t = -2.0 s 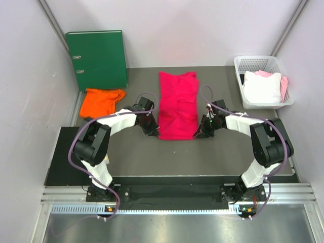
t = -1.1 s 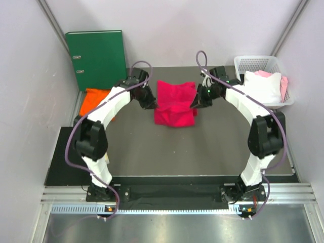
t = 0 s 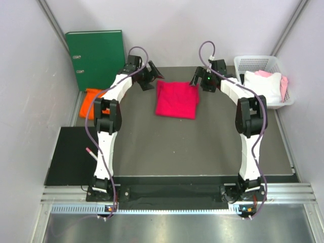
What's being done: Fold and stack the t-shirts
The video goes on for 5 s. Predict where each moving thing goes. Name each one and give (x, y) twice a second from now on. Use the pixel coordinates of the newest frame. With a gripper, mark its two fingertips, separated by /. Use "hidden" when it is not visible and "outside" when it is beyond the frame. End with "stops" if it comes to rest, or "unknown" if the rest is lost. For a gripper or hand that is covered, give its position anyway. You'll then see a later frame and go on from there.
green ring binder: (98, 60) (98, 60) (98, 60) (98, 60) (98, 60) (96, 62) (93, 64) (93, 64) (93, 64) (93, 64) (94, 66)
robot's left gripper: (155, 87)/(164, 78) (152, 89)/(161, 82) (160, 85)/(166, 78) (165, 77)/(165, 77) (158, 75)/(158, 75) (151, 82)/(156, 75) (117, 86)/(131, 79) (101, 102)/(117, 97) (99, 119)/(113, 114) (110, 121)/(112, 120) (117, 120)/(117, 120)
robot's right gripper: (190, 85)/(203, 89) (193, 80)/(206, 85) (194, 92)/(207, 97) (193, 87)/(207, 91) (193, 90)/(206, 94) (191, 88)/(205, 92) (168, 91)/(183, 91) (148, 91)/(158, 94) (139, 96)/(147, 101) (143, 94)/(151, 100) (146, 96)/(155, 101)

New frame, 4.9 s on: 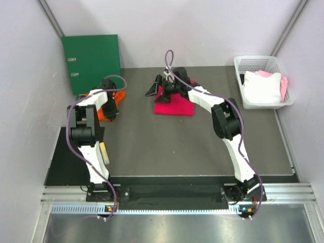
orange t-shirt: (102, 105) (127, 121) (129, 126) stops
green ring binder: (93, 64) (99, 87) stops
robot's left gripper: (114, 120)/(114, 120) (147, 125)/(147, 125) (142, 138)/(142, 138) (130, 122)/(147, 121) (111, 118)/(124, 111) (115, 115)/(119, 112) (118, 112)/(118, 112) (118, 111)/(118, 111) (109, 109)/(122, 101) (144, 97)/(155, 92) (154, 100)/(165, 94)
robot's right gripper: (146, 95)/(154, 101) (149, 98)/(159, 102) (151, 98)/(161, 103) (152, 102)/(163, 106) (147, 110)/(152, 111) (144, 114)/(144, 114) (137, 120)/(137, 120) (147, 120)/(147, 120) (160, 108)/(161, 108) (192, 100)/(197, 102) (189, 101)/(196, 104)

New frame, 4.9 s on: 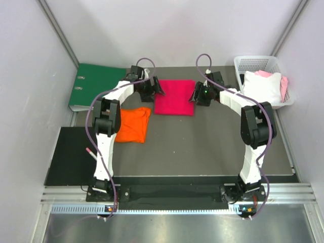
red t-shirt: (175, 97) (178, 98) (172, 101) (154, 114) (136, 122) (132, 124) (129, 123) (128, 122) (126, 121) (124, 120) (122, 120)
robot's left gripper: (154, 101)/(165, 95) (168, 98)/(168, 98) (165, 97)/(165, 97) (146, 109)/(146, 109) (128, 118)/(129, 117) (121, 121)/(122, 121) (118, 121)/(118, 121) (116, 122)/(117, 122) (115, 122)/(115, 122) (111, 114)/(112, 114) (110, 121)/(111, 120)
robot's right gripper: (189, 101)/(196, 104) (190, 102)/(197, 105) (195, 101)/(207, 106) (198, 113)/(211, 118) (196, 116)/(210, 120) (195, 116)/(208, 121) (193, 119)/(206, 123) (191, 121)/(203, 125) (188, 123)/(201, 126) (187, 124)/(199, 128) (185, 124)/(198, 127)

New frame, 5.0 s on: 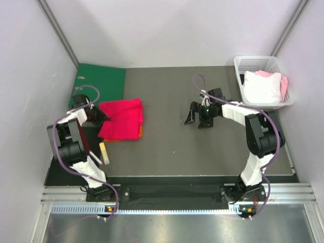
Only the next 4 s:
robot's left gripper: (110, 122)/(112, 120) (89, 115)/(101, 103) (120, 112)/(120, 112) (143, 108)/(143, 108) (142, 104)/(142, 104) (123, 101)/(123, 101) (125, 126)/(125, 126) (110, 109)/(117, 100) (118, 106)/(134, 102)
robot's right gripper: (185, 124)/(198, 127) (184, 124)/(197, 128) (183, 124)/(196, 127) (183, 123)/(195, 126) (183, 123)/(196, 126) (183, 124)/(196, 126) (182, 124)/(194, 126) (179, 124)/(192, 127) (192, 121)/(208, 121)

